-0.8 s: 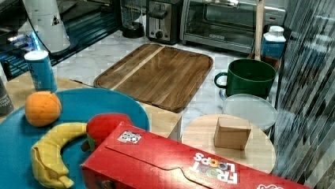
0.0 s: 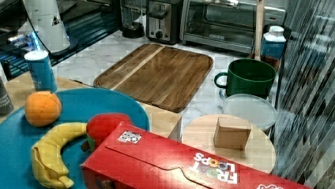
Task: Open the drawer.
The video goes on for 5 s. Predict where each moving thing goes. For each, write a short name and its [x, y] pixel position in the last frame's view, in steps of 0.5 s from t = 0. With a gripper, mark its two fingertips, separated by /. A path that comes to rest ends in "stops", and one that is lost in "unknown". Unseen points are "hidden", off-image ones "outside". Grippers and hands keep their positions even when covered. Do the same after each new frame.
robot gripper: outside outside [142, 25]/[165, 22] [138, 45]/[160, 39] [133, 65]/[155, 57] [129, 85]/[150, 74] [121, 93]/[144, 85] [112, 96]/[137, 90] [105, 98]/[129, 93] [98, 99]/[121, 95] [102, 99]/[128, 95]

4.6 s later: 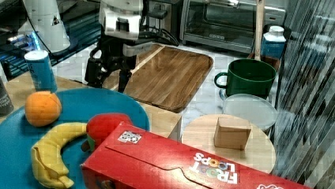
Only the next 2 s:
wooden drawer with black handle: [114, 110] [114, 110] [114, 110] [114, 110] [128, 91]
robot gripper: [97, 100]/[120, 96] [104, 99]/[130, 95] [110, 98]/[139, 95] [117, 97]/[149, 95] [142, 82]/[169, 81]

